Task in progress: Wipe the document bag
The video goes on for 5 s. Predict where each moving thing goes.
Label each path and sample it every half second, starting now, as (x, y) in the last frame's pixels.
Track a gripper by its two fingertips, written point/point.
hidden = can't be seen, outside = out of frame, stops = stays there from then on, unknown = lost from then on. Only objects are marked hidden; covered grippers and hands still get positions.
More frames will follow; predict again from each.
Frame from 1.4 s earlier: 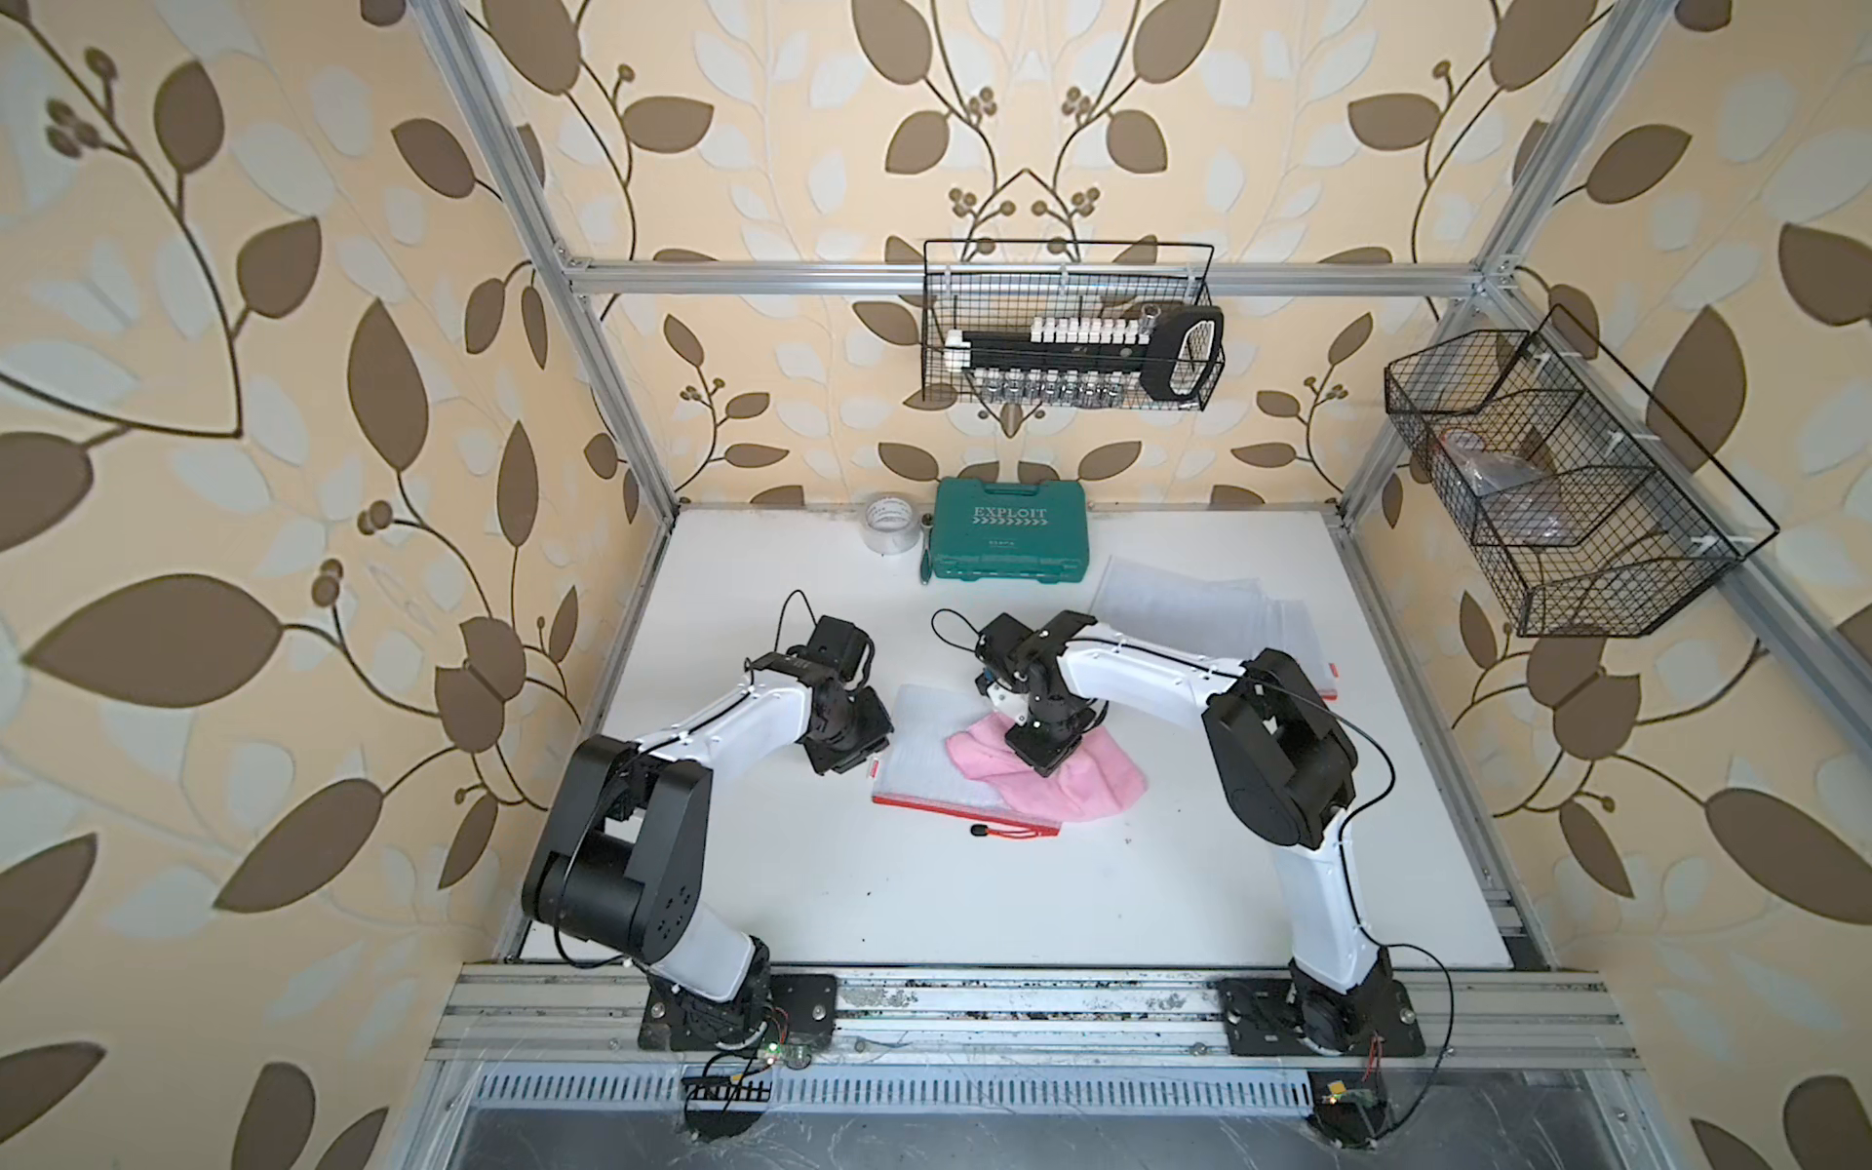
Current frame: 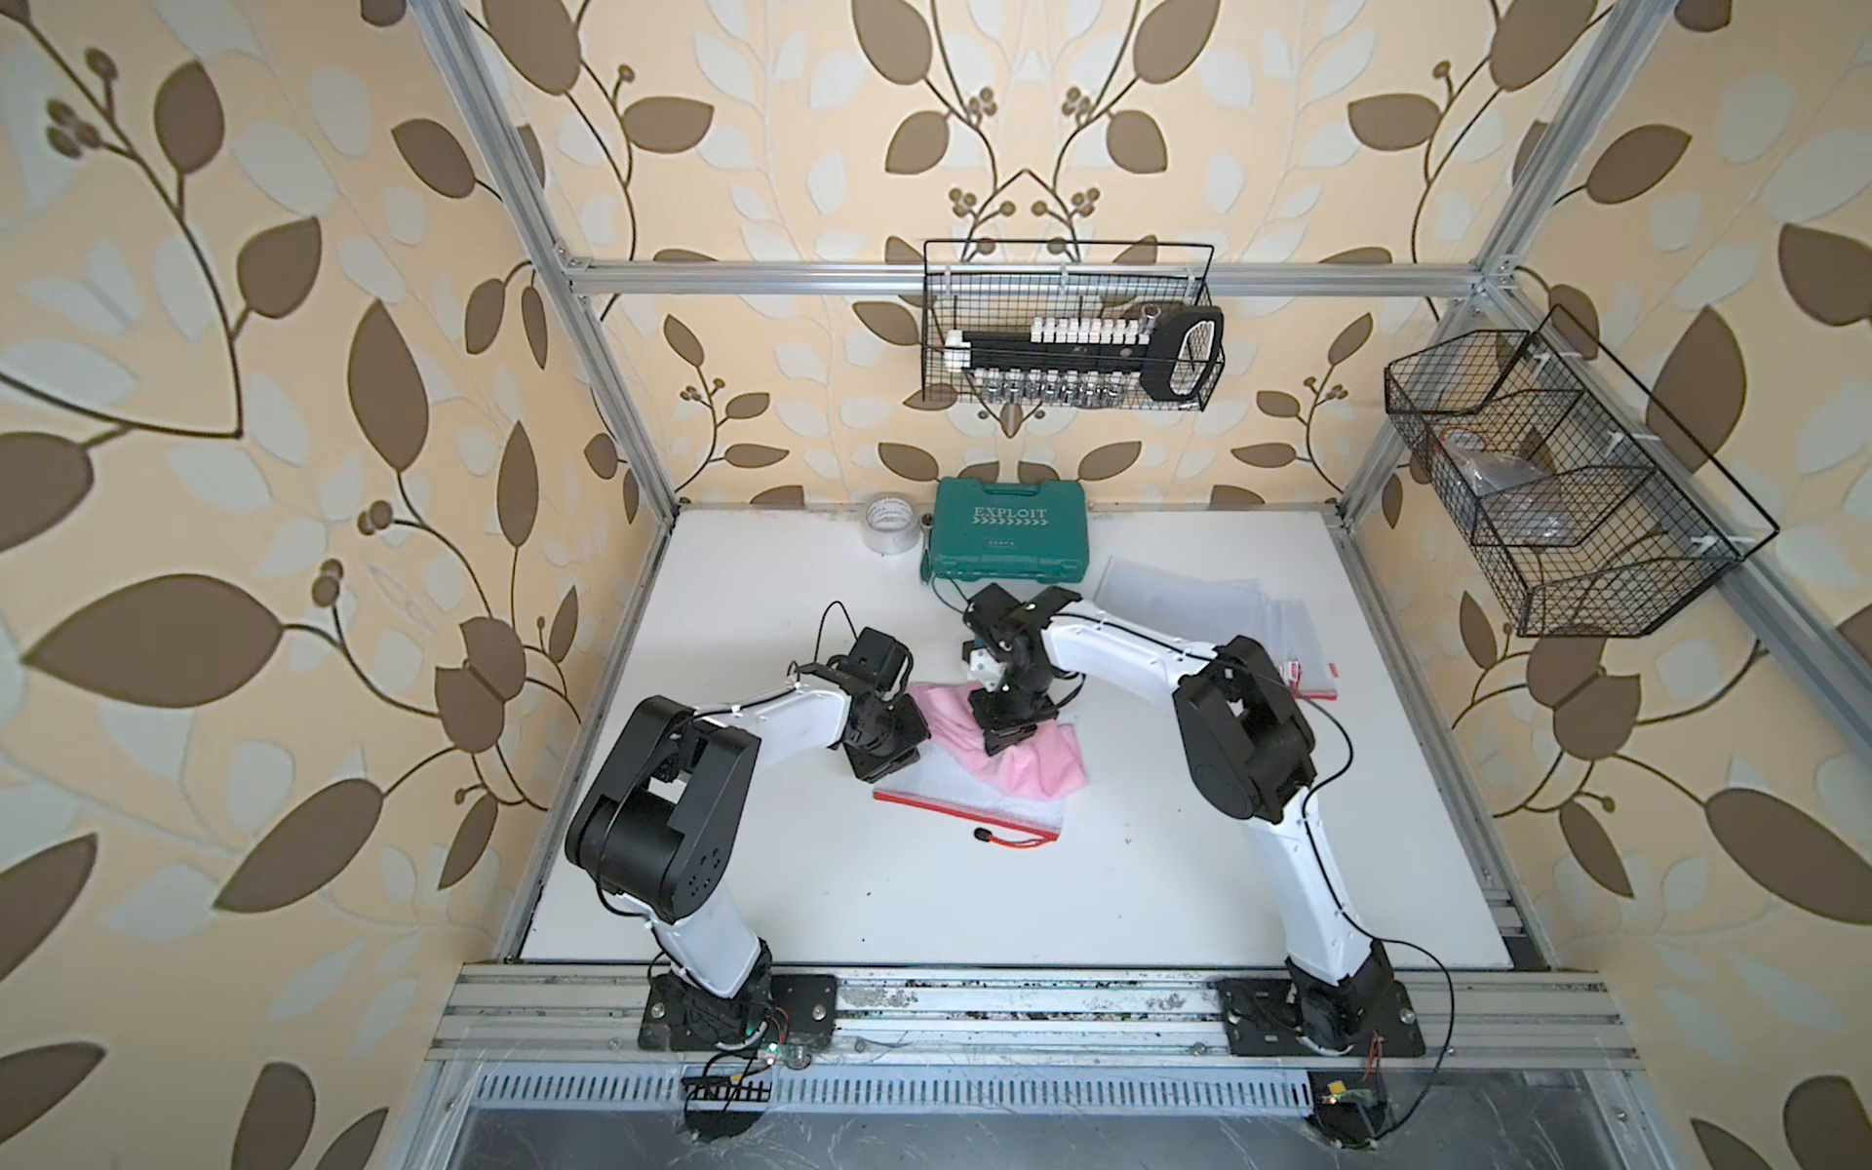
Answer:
pink cloth: (1003, 740) (1004, 781) (1105, 779) (1170, 793) (1179, 813) stops
translucent document bag with red zipper: (977, 763) (972, 768) (944, 756) (923, 751) stops
robot's left gripper: (915, 758)/(915, 758) (910, 761)/(910, 761) (873, 762)/(873, 762) (860, 739)/(880, 726) (1041, 744)/(1062, 736) (1137, 735)/(1154, 727) (1143, 774)/(1161, 768) (1105, 778)/(1133, 774) (970, 740)/(991, 732) (912, 768)/(935, 760) (915, 769)/(935, 760)
robot's right gripper: (996, 748)/(998, 748) (965, 755)/(968, 753) (1134, 744)/(1137, 743) (1118, 804)/(1189, 795) (1106, 799)/(1176, 795) (1127, 820)/(1201, 820) (1139, 764)/(1213, 768) (1144, 681)/(1208, 693) (1062, 691)/(1100, 698) (988, 745)/(1028, 751) (943, 738)/(973, 750)

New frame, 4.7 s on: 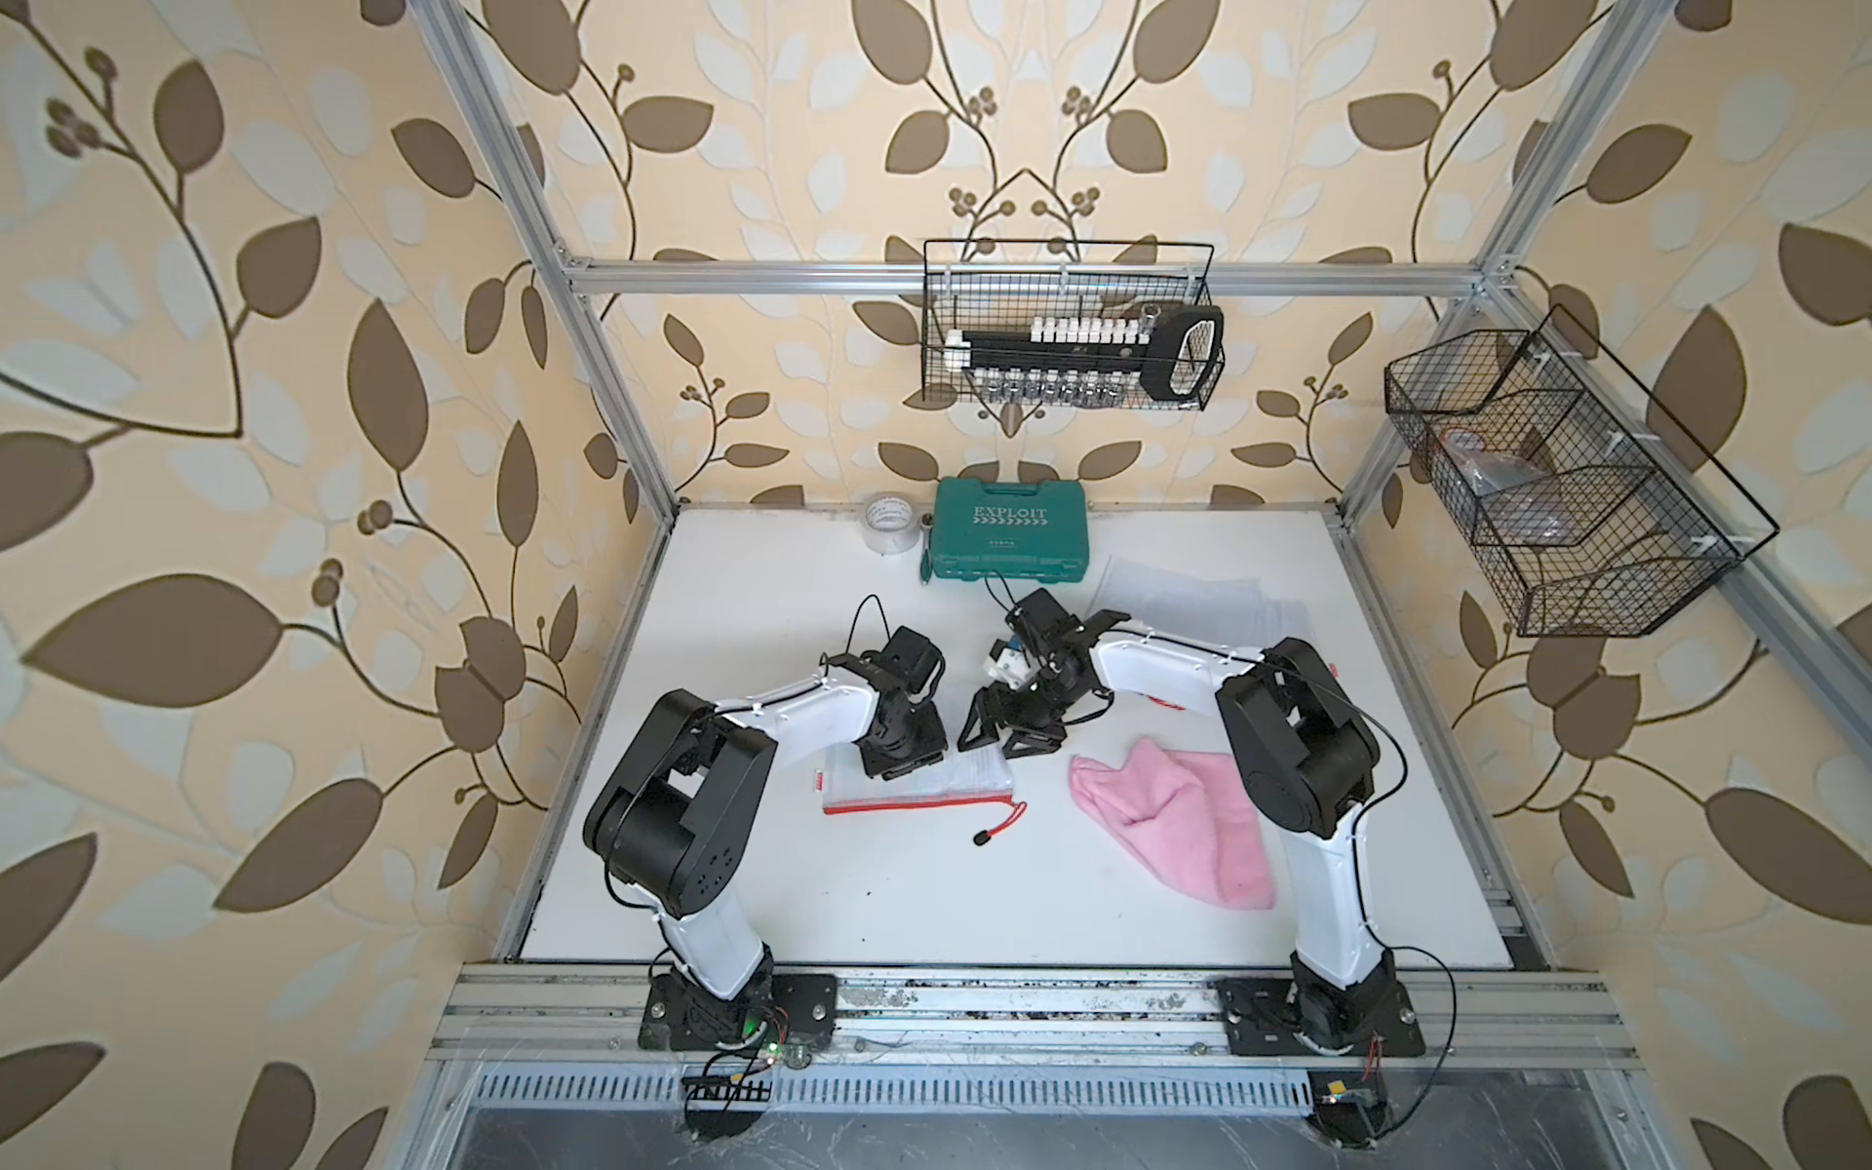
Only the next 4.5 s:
translucent document bag with red zipper: (918, 752) (918, 734) (1054, 634) (1168, 623) stops
robot's left gripper: (913, 769)/(935, 761) (920, 760)/(940, 751) (893, 695)/(920, 682) (879, 710)/(907, 697) (872, 712)/(900, 698) (865, 709)/(896, 694) (810, 683)/(856, 664) (710, 689)/(780, 672) (729, 698)/(795, 681) (741, 690)/(808, 677)
robot's right gripper: (963, 748)/(1004, 757) (964, 752)/(966, 753) (1125, 610)/(1127, 610) (1229, 625)/(1231, 625) (1226, 629)/(1228, 629) (1207, 636)/(1271, 624) (1232, 607)/(1311, 609) (1235, 661)/(1310, 671) (1265, 673)/(1339, 693) (1214, 667)/(1287, 674)

